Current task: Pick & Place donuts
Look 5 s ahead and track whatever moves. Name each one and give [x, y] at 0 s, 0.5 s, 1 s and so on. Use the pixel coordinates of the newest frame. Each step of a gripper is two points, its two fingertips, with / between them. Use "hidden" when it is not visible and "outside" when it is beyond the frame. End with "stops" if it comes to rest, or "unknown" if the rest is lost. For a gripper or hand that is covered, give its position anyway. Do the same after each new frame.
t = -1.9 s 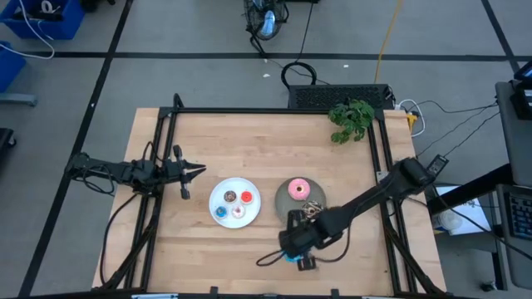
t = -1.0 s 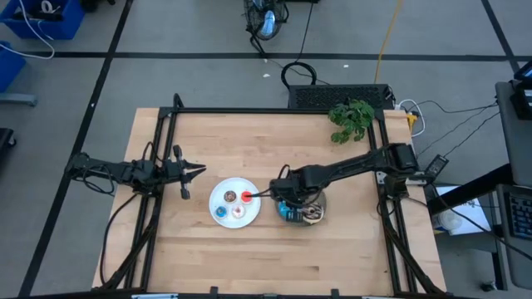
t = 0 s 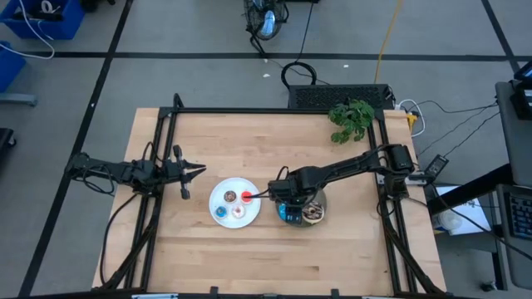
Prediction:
robot's right gripper: [290, 210]/[291, 199] [287, 197]/[289, 185] [299, 190]/[299, 190] [322, 182]/[322, 182] [331, 179]/[331, 179] stops

